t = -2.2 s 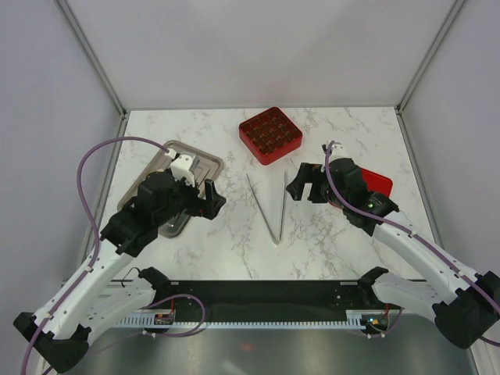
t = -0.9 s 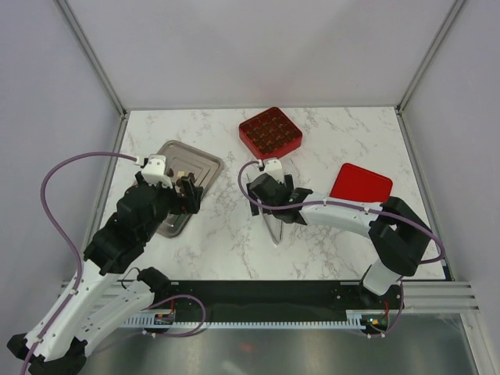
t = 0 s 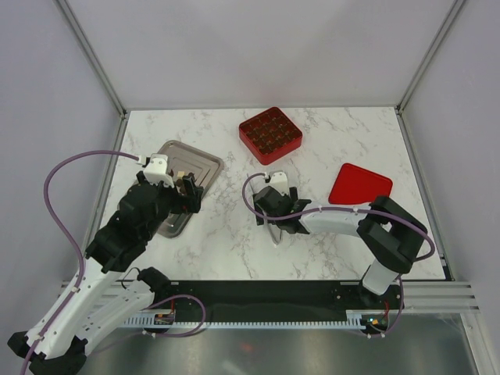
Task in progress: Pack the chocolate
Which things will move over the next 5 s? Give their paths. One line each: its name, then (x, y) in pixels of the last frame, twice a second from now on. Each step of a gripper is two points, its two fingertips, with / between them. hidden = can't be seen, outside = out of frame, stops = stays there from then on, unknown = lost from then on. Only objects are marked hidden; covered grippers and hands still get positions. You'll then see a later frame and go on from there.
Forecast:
metal tongs: (270, 207) (270, 207) (266, 198) (259, 191) (240, 189) (215, 190) (207, 196) (207, 196) (215, 187) (250, 142) (275, 123)
robot's left gripper: (172, 184)/(201, 187) (172, 184)/(201, 187) (170, 185)/(199, 187) (171, 183)/(200, 185) (168, 175)/(193, 179) (162, 175)/(187, 180) (158, 176)/(183, 180) (157, 177)/(183, 179) (164, 182)/(192, 182) (167, 193)/(195, 193) (168, 198)/(196, 200)
robot's right gripper: (262, 214)/(286, 210) (260, 212)/(283, 209) (265, 212)/(282, 208) (254, 195)/(267, 189) (233, 192)/(244, 185) (211, 195)/(220, 187) (206, 199)/(215, 192) (207, 198)/(214, 193) (213, 189)/(219, 184) (252, 142)/(258, 139) (273, 125)/(279, 123)

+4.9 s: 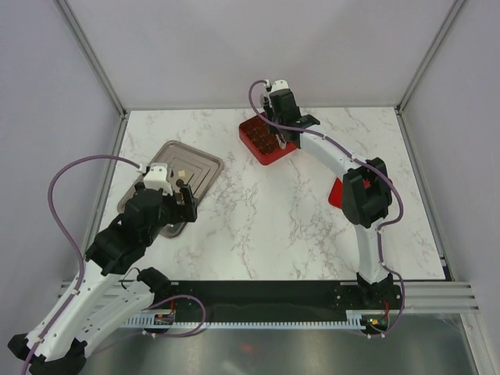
metal tongs: (274, 122) (281, 128) (282, 130) (272, 128) (243, 149) (215, 178) (208, 186) (206, 185) (208, 182) (214, 172) (252, 140)
white square chocolate: (182, 173) (182, 173) (182, 173) (182, 173) (182, 173) (182, 173) (182, 173) (182, 173) (184, 168) (189, 157) (227, 125)
robot's left gripper: (168, 198)/(196, 200) (168, 197)/(197, 198) (168, 197)/(197, 198) (166, 198)/(195, 199) (160, 195)/(188, 196) stops
robot's right gripper: (271, 124)/(278, 122) (280, 131)/(286, 130) (279, 131)/(288, 129) (276, 128)/(285, 126) (223, 160)/(231, 155) (214, 185)/(221, 178) (205, 194)/(212, 186) (203, 189)/(209, 183) (208, 187)/(213, 182) (212, 175)/(218, 170) (260, 141)/(266, 138)

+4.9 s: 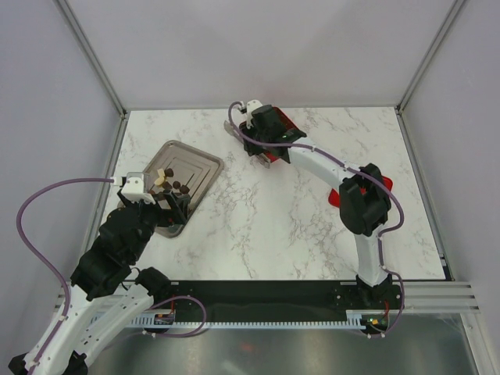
metal tongs: (248, 144) (266, 131) (274, 130) (276, 136) (277, 140) (272, 128) (233, 146) (204, 171) (198, 179) (195, 182) (195, 183)
white square chocolate: (227, 125) hidden hidden hidden (266, 122) hidden (266, 122) stops
robot's right gripper: (246, 148)/(252, 145) (266, 126)/(272, 124) (273, 132)/(279, 130) (274, 140)/(281, 138) (273, 141)/(282, 139) (271, 129)/(280, 127) (227, 150)/(235, 146) (201, 183)/(208, 176) (191, 185)/(198, 178) stops

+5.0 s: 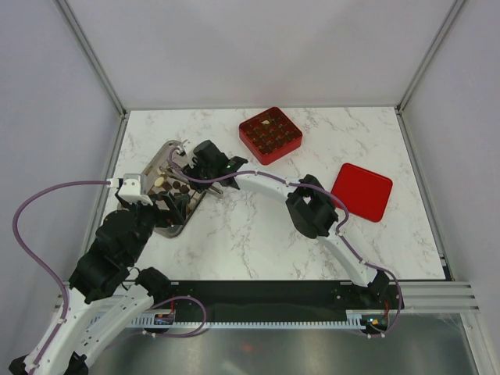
metal tongs: (195, 183) (196, 184) (195, 183) (195, 183) (203, 171) (243, 140) (264, 135) (270, 141) (269, 140) (260, 141) (214, 160)
dark round chocolate: (169, 172) (169, 172) (169, 171) (169, 170) (177, 155) (223, 118) (249, 114) (258, 124) (258, 126) hidden (259, 127)
robot's right gripper: (192, 187)/(199, 180) (195, 190)/(202, 182) (194, 187)/(200, 180) (196, 187)/(201, 181) (205, 175)/(210, 170) (244, 141)/(250, 138) (266, 135)/(272, 133) (268, 142)/(275, 140) (267, 144)/(276, 142) (258, 144)/(267, 141) (206, 169)/(214, 163)

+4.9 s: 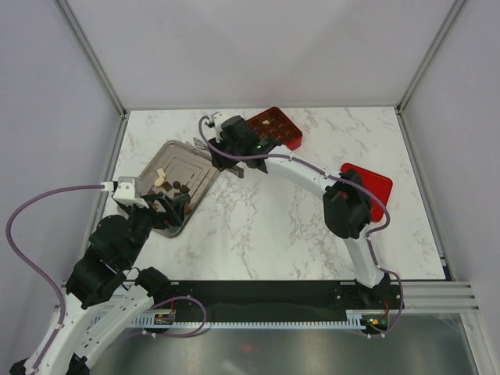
metal tongs: (216, 159) (199, 171) (186, 179) (184, 184) (191, 182) (212, 163) (244, 144) (259, 139) (258, 143) (256, 141) (232, 176)
white rectangular chocolate: (161, 173) (161, 173) (161, 173) (161, 172) (167, 166) (191, 144) (228, 124) (245, 121) (246, 130) hidden (246, 131)
robot's right gripper: (213, 164)/(221, 159) (191, 187)/(199, 180) (182, 186)/(190, 179) (183, 188)/(191, 183) (192, 188)/(197, 184) (212, 156)/(218, 153) (255, 136)/(261, 135) (257, 143)/(263, 141) (256, 145)/(264, 143) (256, 144)/(264, 142) (224, 177)/(232, 172)

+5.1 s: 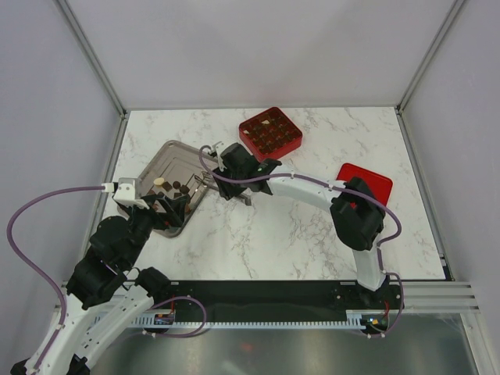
metal tongs: (223, 190) (219, 205) (217, 212) (215, 218) (213, 224) (212, 221) (215, 208) (229, 181) (281, 125) (290, 133) (291, 133)
caramel brown chocolate: (186, 208) (186, 208) (186, 208) (186, 208) (186, 207) (187, 206) (191, 192) (206, 161) (266, 100) hidden hidden
robot's right gripper: (222, 194)/(230, 188) (216, 211)/(224, 204) (208, 213)/(216, 207) (207, 226)/(215, 219) (210, 226)/(218, 219) (208, 224)/(216, 217) (208, 222)/(214, 217) (228, 182)/(234, 180) (279, 124)/(286, 122) (287, 136)/(294, 134) (287, 135)/(296, 133)

